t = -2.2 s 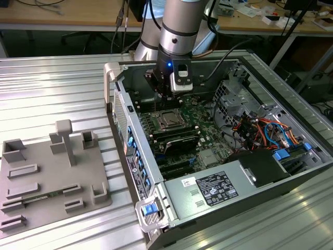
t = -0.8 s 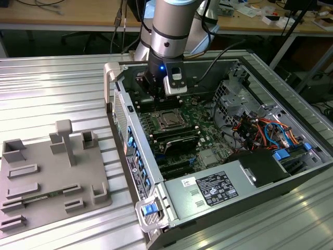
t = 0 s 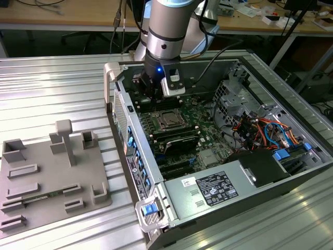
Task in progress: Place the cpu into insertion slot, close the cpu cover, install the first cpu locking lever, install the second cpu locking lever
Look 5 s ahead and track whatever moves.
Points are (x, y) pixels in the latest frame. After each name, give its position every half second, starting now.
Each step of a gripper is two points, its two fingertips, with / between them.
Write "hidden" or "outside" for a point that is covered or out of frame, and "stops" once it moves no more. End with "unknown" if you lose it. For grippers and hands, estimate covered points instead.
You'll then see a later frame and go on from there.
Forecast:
metal CPU locking lever: (155, 103) (155, 103) (155, 103) (155, 103) (157, 103) (165, 106) stops
gripper: (155, 105)/(154, 105) (154, 104)/(154, 104) (153, 102)/(152, 102) (153, 101)/(153, 101) (157, 100)/(156, 100) (161, 100)/(160, 100) stops

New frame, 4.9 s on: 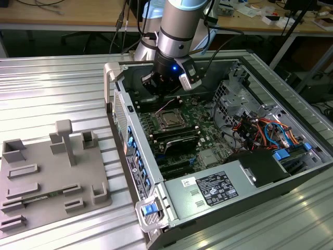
gripper: (161, 100)/(161, 100) (162, 100)/(162, 100) (163, 100)/(163, 100) (165, 100)/(165, 100) (166, 100)/(166, 100) (166, 100)/(166, 100) (166, 100)/(166, 100) (166, 100)/(166, 100) stops

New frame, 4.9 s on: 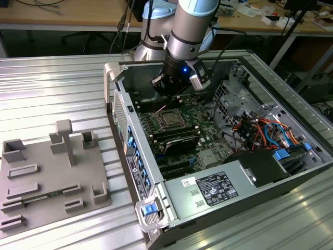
gripper: (168, 100)/(168, 100) (169, 100)/(169, 100) (171, 102)/(171, 102) (173, 103)/(172, 103) (173, 103)/(173, 103) stops

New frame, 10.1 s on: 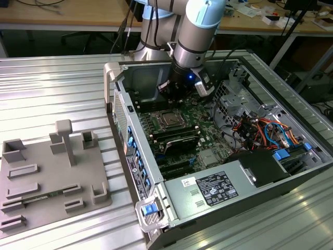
gripper: (173, 104)/(173, 104) (174, 103)/(174, 103) (174, 104)/(174, 104) (174, 104)/(174, 104) (174, 104)/(174, 104) (178, 103)/(178, 103) (179, 104)/(179, 104) (181, 106)/(180, 106) (183, 110)/(182, 110) stops

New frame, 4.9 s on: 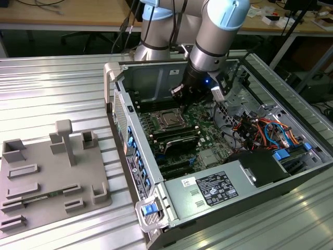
gripper: (185, 109)/(184, 109) (186, 112)/(186, 112) (189, 116)/(189, 116) (189, 119)/(189, 119) (186, 119)/(186, 119) (184, 120)/(184, 120) (178, 121)/(178, 121) (171, 123)/(171, 123) (169, 123)/(169, 123) (169, 122)/(169, 122) (172, 121)/(172, 121)

